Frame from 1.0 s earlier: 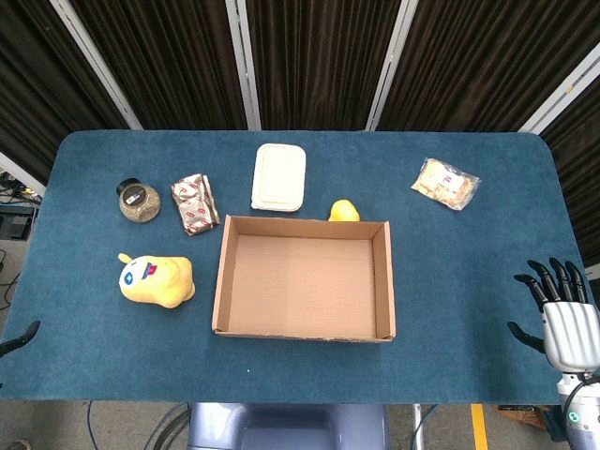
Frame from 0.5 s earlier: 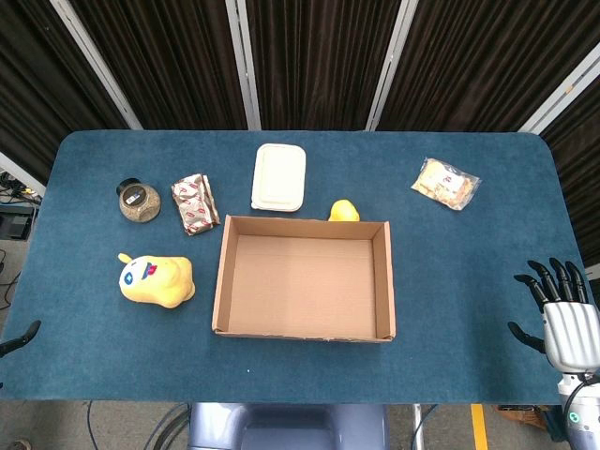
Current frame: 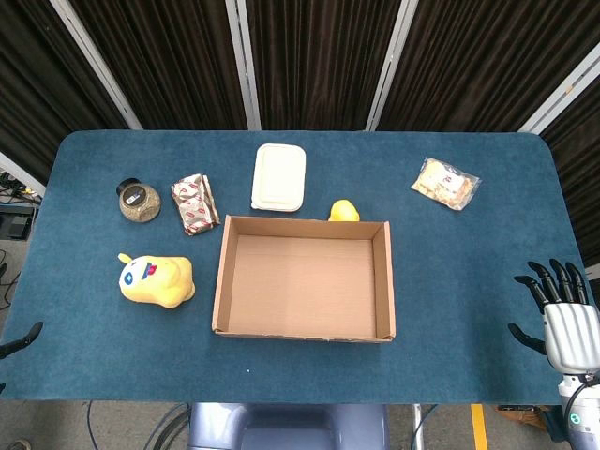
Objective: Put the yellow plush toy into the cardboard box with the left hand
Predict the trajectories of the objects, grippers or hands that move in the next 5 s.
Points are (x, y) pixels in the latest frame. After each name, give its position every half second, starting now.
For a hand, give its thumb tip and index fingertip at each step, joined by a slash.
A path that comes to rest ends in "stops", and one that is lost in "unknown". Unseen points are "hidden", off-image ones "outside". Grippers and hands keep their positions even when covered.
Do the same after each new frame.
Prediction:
yellow plush toy: (157, 280) (157, 280) (157, 280) (157, 280) (157, 279) (162, 278) (160, 268) (136, 246) (182, 236) (249, 249) (261, 248)
left robot hand: (41, 323)/(6, 265) (57, 298)/(27, 236) (128, 286)/(117, 232) (157, 296)/(157, 237) (149, 307)/(150, 246) (167, 294)/(168, 239) (166, 279)/(167, 242) (141, 258)/(138, 221) (185, 251)/(191, 210) (253, 262)/(263, 226) (265, 263)/(275, 223)
right robot hand: (509, 324)/(515, 278) (506, 326)/(511, 279) (506, 325)/(511, 278) (506, 324)/(512, 278) (507, 324)/(513, 278) (505, 325)/(511, 278) (505, 325)/(511, 278) (516, 321)/(526, 275) (549, 307)/(578, 264) (544, 305)/(574, 262) (538, 306)/(567, 262)

